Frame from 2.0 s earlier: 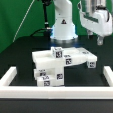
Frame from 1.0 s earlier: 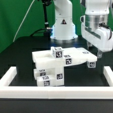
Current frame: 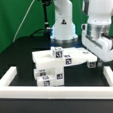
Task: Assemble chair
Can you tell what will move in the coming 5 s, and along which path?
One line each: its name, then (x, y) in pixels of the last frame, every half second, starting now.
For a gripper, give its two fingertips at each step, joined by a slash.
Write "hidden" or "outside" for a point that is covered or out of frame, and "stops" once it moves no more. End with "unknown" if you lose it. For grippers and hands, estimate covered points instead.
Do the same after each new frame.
white tagged cube nut: (91, 63) (91, 64) (94, 53) (82, 32) (72, 30) (63, 35) (54, 40) (52, 42) (51, 43) (53, 44) (53, 45)
gripper: (91, 58)/(99, 65) (93, 60)/(96, 63) (96, 54)/(100, 57) (83, 27)/(87, 28) (81, 26)/(86, 27) (60, 29)/(65, 30) (52, 37)/(57, 38) (51, 39)/(57, 40) (51, 40)/(57, 42) (53, 41)/(59, 42) (53, 42)/(58, 43)

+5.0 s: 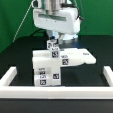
gripper: (53, 42)/(58, 43) (50, 41)/(61, 44) (49, 41)/(62, 44) (46, 42)/(59, 43) (47, 46)/(60, 49) (50, 47)/(56, 48) (50, 47)/(56, 48) (51, 47)/(56, 48) (51, 47)/(54, 48) (53, 46)/(53, 50) (48, 45)/(54, 49)

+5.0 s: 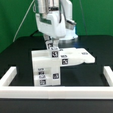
white tagged cube nut: (51, 45) (51, 45) (51, 45) (52, 45) (52, 45) (52, 45) (52, 45) (52, 45) (53, 45) (53, 45) (52, 46)
gripper: (48, 45)/(54, 49) (44, 45)/(55, 47) (45, 46)/(59, 46) (49, 46)/(55, 47) (50, 46)/(54, 48) (49, 46)/(54, 48) (42, 45)/(58, 46) (46, 46)/(64, 45) (49, 46)/(59, 46) (51, 46)/(57, 47) (51, 46)/(55, 47)

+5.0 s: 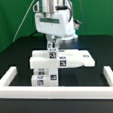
white tagged cube nut: (52, 46) (52, 46) (52, 46) (52, 46) (51, 46) (51, 47) (51, 47) (51, 47) (51, 47) (50, 47) (50, 47)
gripper: (51, 46)/(55, 47) (44, 46)/(57, 47) (42, 46)/(59, 45) (47, 46)/(62, 46) (50, 46)/(58, 46) (50, 47)/(55, 48) (51, 47)/(56, 48) (41, 46)/(58, 47) (41, 47)/(59, 47) (47, 47)/(54, 48) (49, 47)/(55, 48)

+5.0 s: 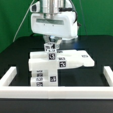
gripper: (49, 47)/(55, 48) (52, 47)/(54, 49) (47, 47)/(57, 49) (43, 47)/(59, 48) (42, 48)/(58, 48) (46, 48)/(54, 48) (48, 48)/(52, 49) (48, 47)/(53, 50) (44, 47)/(60, 49) (41, 48)/(59, 48) (46, 48)/(54, 48)

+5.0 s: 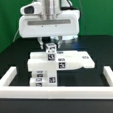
white tagged cube nut: (51, 48) (50, 48) (49, 49) (48, 49) (47, 49) (48, 49) (48, 49) (48, 49) (47, 49) (47, 50) (45, 50)
white chair assembly: (56, 67) (55, 67) (55, 67) (52, 68) (52, 68) (52, 68) (52, 68) (53, 68) (52, 68) (51, 68) (49, 69)
gripper: (46, 48)/(54, 48) (47, 48)/(54, 48) (49, 48)/(53, 50) (48, 48)/(51, 50) (41, 48)/(57, 49) (40, 49)/(58, 48) (45, 49)/(53, 49) (45, 48)/(53, 49) (44, 48)/(49, 50) (47, 48)/(48, 50) (46, 49)/(45, 51)

